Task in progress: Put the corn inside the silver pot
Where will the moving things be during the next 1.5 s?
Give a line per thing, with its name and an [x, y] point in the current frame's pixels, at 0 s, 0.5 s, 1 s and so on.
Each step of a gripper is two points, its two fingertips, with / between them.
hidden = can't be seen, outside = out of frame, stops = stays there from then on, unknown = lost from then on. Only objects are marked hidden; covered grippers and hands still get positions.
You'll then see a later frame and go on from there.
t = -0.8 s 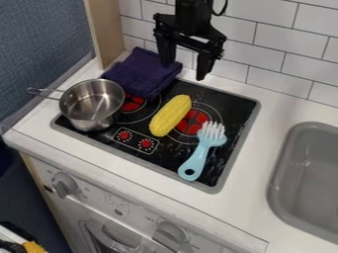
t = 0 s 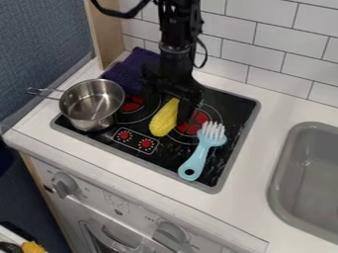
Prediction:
yellow corn cob: [170, 115] [170, 116] [134, 90] [91, 81]
black robot gripper: [151, 109]/[181, 124] [155, 115]/[181, 128] [124, 92]/[148, 103] [80, 85]/[105, 93]

